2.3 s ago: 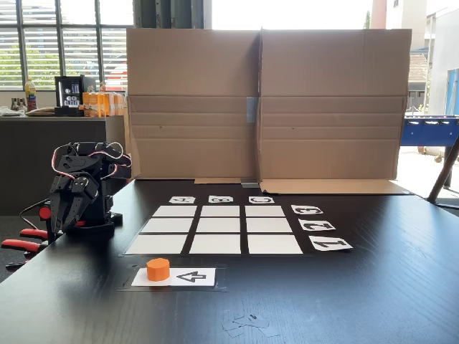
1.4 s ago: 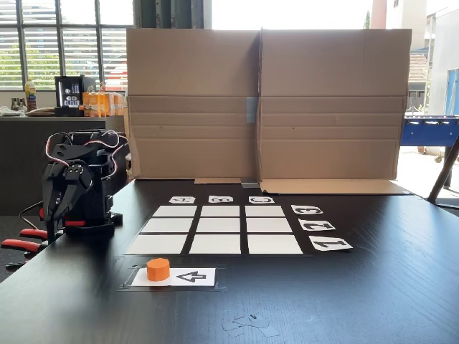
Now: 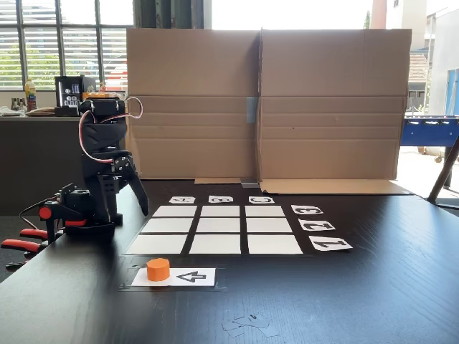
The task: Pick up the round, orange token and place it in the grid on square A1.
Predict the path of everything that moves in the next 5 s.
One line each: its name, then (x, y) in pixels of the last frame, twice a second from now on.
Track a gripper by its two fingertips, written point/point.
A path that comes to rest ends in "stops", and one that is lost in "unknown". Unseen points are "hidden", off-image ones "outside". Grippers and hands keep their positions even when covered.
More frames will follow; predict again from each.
orange token: (158, 269) (158, 269) (158, 269) (158, 269) (160, 270) (159, 270) (156, 263) (152, 246) (147, 225) (134, 184) (133, 193)
black robot gripper: (113, 223)/(146, 215) (131, 239)/(165, 232) (146, 257)/(182, 251) (147, 266)/(183, 259) (146, 269)/(182, 263) (142, 273)/(177, 268) (139, 269)/(172, 264) (137, 252)/(167, 248) (134, 230)/(161, 226) (122, 190)/(148, 185) (122, 198)/(146, 194)

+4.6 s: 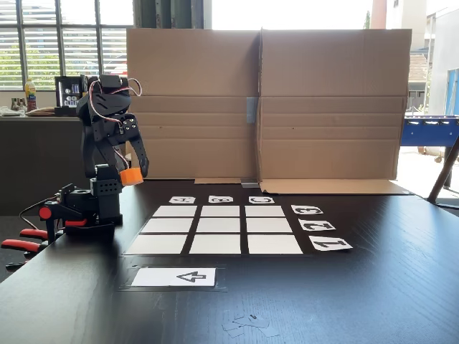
orange token: (131, 176) (133, 197) (138, 214) (144, 224) (151, 233) (156, 237) stops
black robot gripper: (120, 181)/(145, 177) (122, 202)/(146, 198) (127, 218)/(149, 214) (134, 228)/(155, 224) (141, 238)/(162, 233) (146, 242)/(166, 236) (147, 243)/(167, 236) (145, 243)/(170, 235) (145, 237)/(176, 227) (108, 213)/(140, 206) (61, 186)/(94, 182)

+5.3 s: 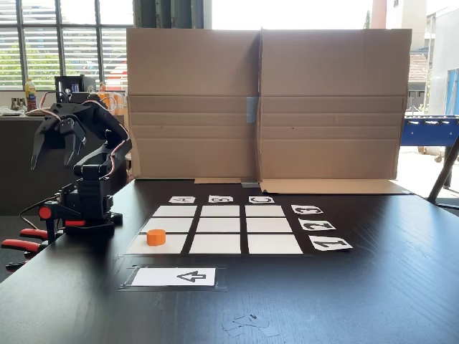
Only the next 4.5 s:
black robot gripper: (32, 170)/(67, 168) (46, 207)/(68, 206) (54, 231)/(66, 230) (54, 234)/(62, 233) stops

